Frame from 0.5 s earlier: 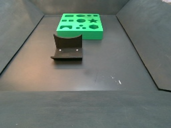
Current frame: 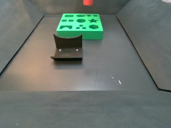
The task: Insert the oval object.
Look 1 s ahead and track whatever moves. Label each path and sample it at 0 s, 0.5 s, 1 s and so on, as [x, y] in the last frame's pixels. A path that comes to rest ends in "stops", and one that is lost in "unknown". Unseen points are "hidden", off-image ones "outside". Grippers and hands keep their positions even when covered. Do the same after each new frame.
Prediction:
red oval peg: [88, 2] [85, 7] [81, 8]

